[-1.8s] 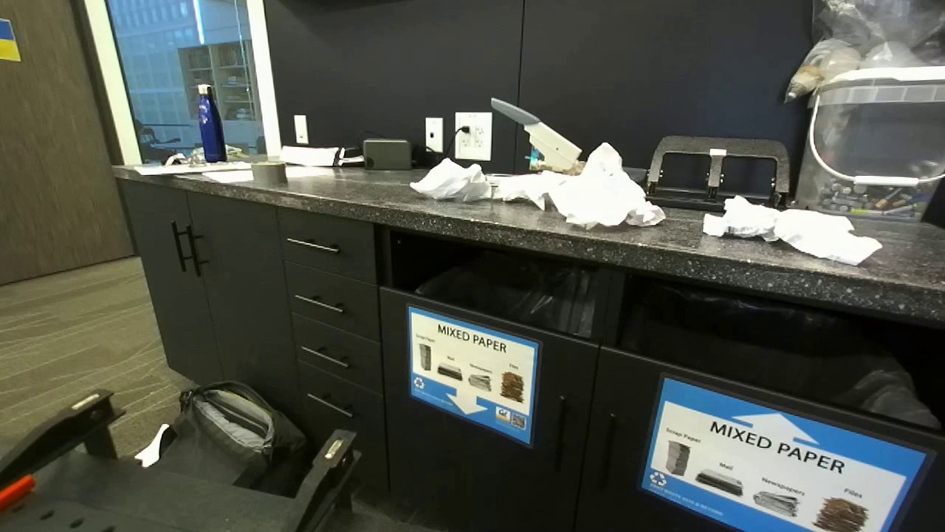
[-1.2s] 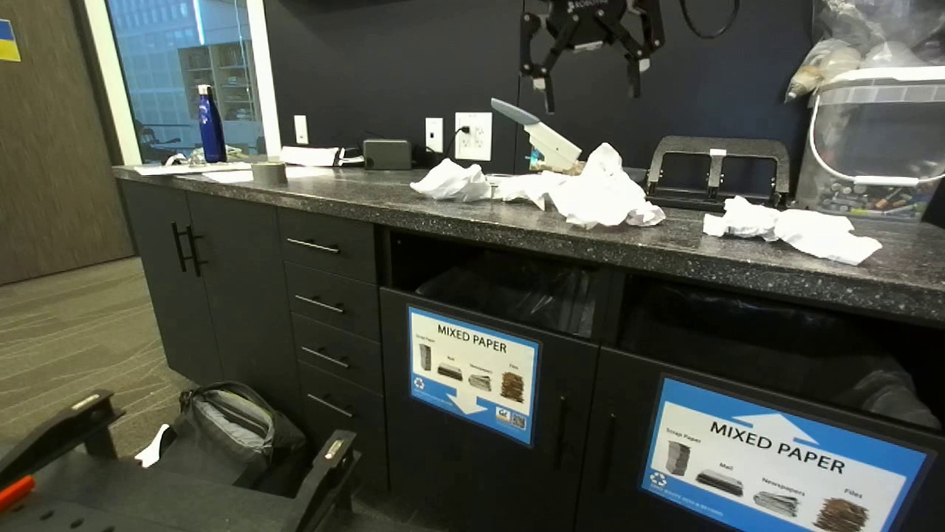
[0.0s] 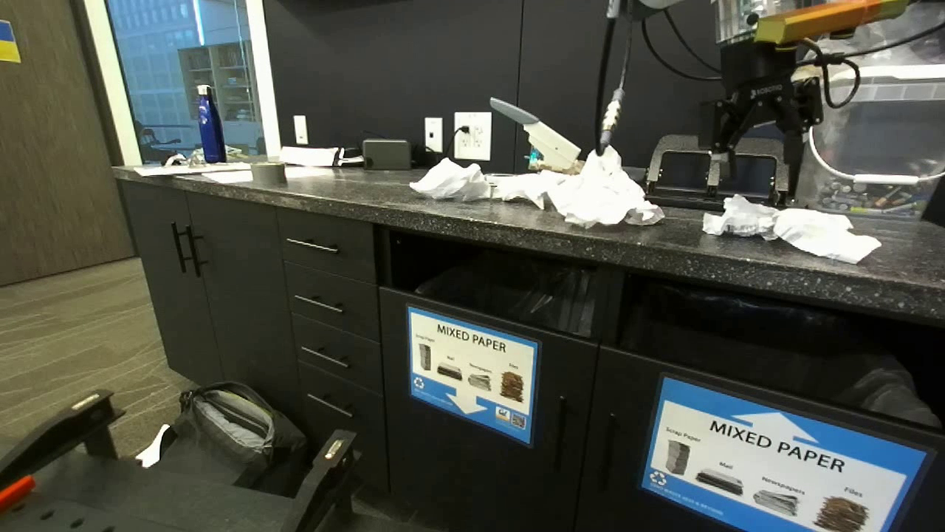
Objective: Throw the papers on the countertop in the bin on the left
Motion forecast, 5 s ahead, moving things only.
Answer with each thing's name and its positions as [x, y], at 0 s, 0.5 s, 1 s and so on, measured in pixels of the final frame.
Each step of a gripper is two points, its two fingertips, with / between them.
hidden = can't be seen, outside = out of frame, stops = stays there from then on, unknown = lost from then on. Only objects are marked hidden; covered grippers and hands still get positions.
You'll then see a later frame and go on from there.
long crumpled white paper: [791, 229] [791, 230] [789, 230] [772, 228] [755, 226] [738, 218] [720, 198] [703, 188] [672, 172] [692, 113] [714, 62]
gripper: [794, 164]/[734, 180] [803, 195]/[749, 205] [792, 214]/[742, 222] [769, 220]/[740, 225] [753, 225]/[744, 227] [732, 220]/[720, 221] [728, 200]/[714, 201] [724, 190]/[710, 193] [699, 178]/[687, 181] [731, 120]/[715, 127] [769, 32]/[747, 45]

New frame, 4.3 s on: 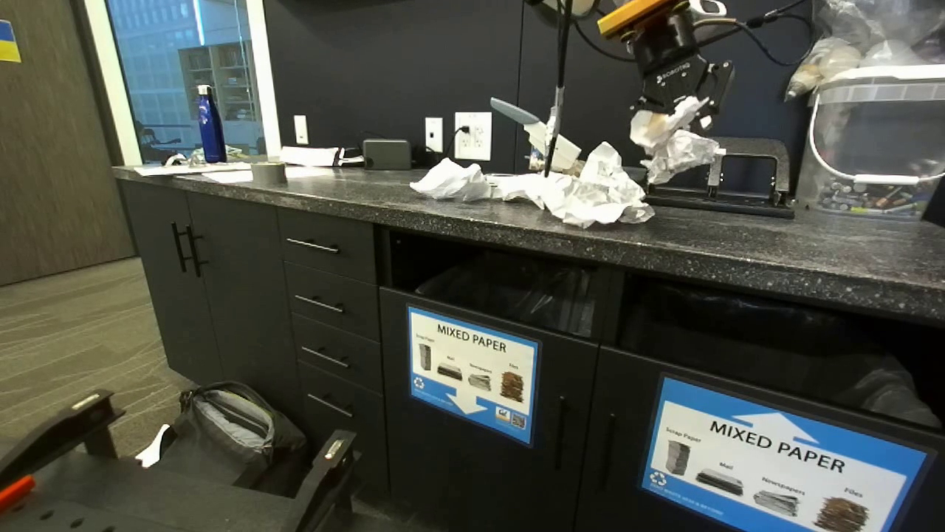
long crumpled white paper: [673, 142] [730, 55] [664, 95] [549, 151] [498, 186] [473, 243] [456, 311] [461, 321] [461, 310] [465, 316] [475, 322]
gripper: [708, 149]/[694, 154] [775, 35]/[754, 48] [724, 119]/[701, 128] [588, 209]/[570, 211] [529, 247]/[512, 247] [512, 272]/[496, 270] [506, 338]/[492, 335] [511, 325]/[500, 324] [487, 302]/[479, 300] [496, 287]/[488, 284] [498, 298]/[490, 295]

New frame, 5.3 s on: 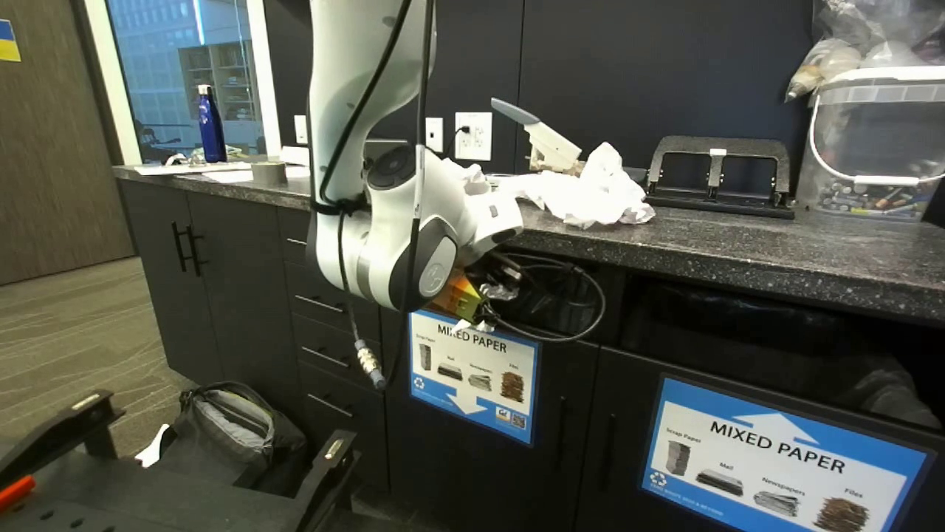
long crumpled white paper: [484, 316] [498, 309] [511, 303] hidden hidden hidden hidden hidden hidden hidden hidden
gripper: [508, 284]/[501, 281] [528, 289]/[521, 286] [529, 296]/[524, 293] [538, 295]/[514, 286] [535, 308]/[496, 300] [543, 269]/[496, 269] [563, 161]/[513, 173] [590, 147]/[541, 157] [621, 199]/[571, 196] [626, 217]/[578, 214] [616, 218]/[595, 217]

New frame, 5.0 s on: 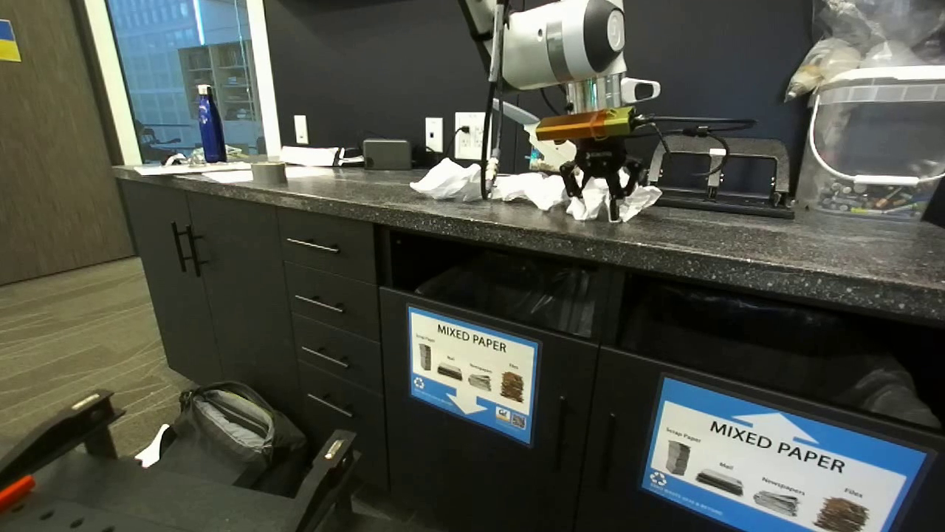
large crumpled white paper: [610, 199] [611, 203] [575, 215] [507, 286] [496, 333] [504, 317] [513, 301] [520, 288] hidden hidden hidden
gripper: [616, 218]/[595, 217] [608, 226]/[598, 227] [577, 232]/[566, 233] [489, 314]/[480, 313] [489, 356]/[480, 354] [480, 338]/[473, 337] [482, 303]/[476, 301] [507, 303]/[501, 301] [515, 308]/[500, 302] [522, 308]/[485, 298] [519, 292]/[473, 287]

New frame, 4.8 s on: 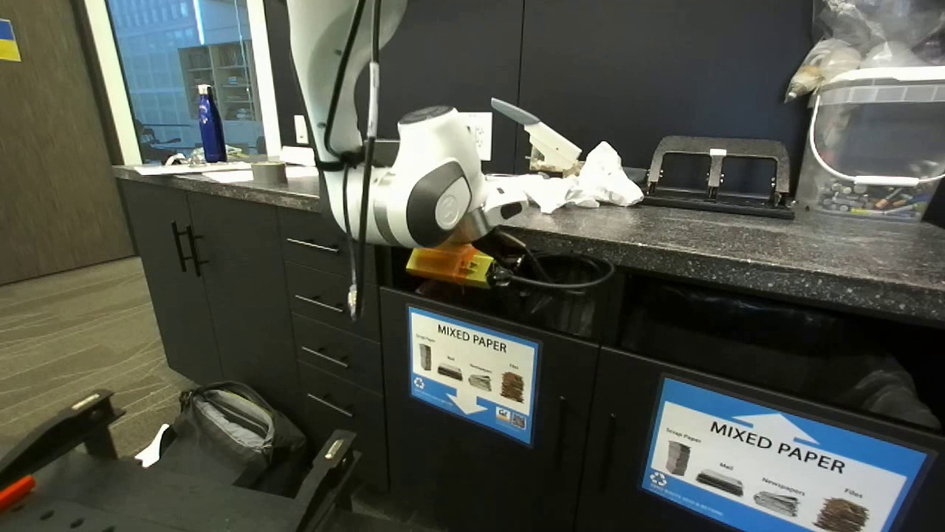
small crumpled white paper: [561, 194] [561, 194] [561, 194] [562, 194] [571, 193] [575, 191] [576, 192] [571, 198] [551, 205] [500, 229] [484, 260]
gripper: [520, 300]/[477, 292] [506, 270]/[453, 267] [518, 163]/[464, 165] [567, 167]/[518, 170] [597, 190]/[551, 191] [589, 204]/[563, 204] [576, 208]/[570, 208] [564, 213]/[557, 213] [540, 217]/[533, 217] [497, 230]/[491, 230] [453, 299]/[447, 298]

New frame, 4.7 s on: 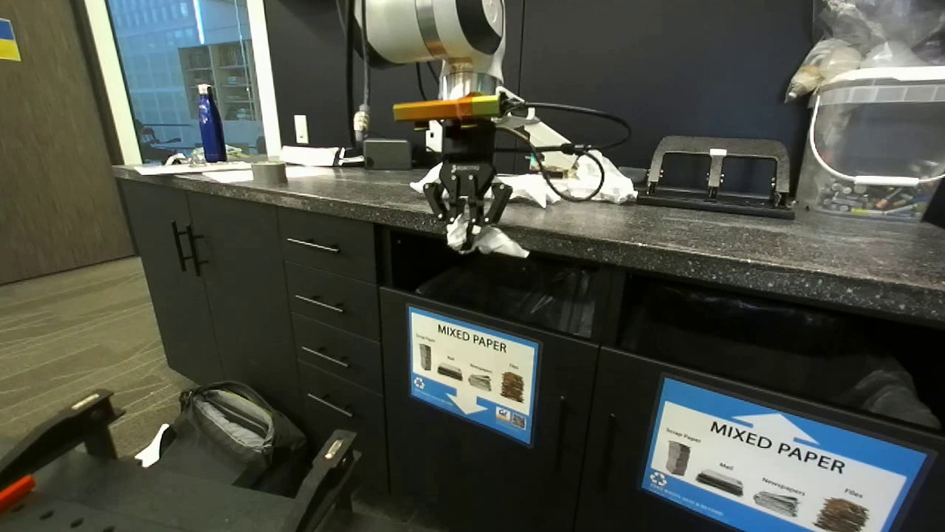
small crumpled white paper: [483, 236] [485, 272] [487, 307] [493, 311] [503, 296] [511, 284] hidden hidden hidden hidden hidden
gripper: [470, 250]/[464, 250] [458, 314]/[452, 313] [470, 342]/[465, 340] [472, 316]/[467, 314] [485, 296]/[480, 295] [506, 297]/[490, 292] [528, 310]/[492, 300] [530, 298]/[487, 293] [523, 218]/[473, 219] [551, 161]/[509, 162] [578, 168]/[549, 159]

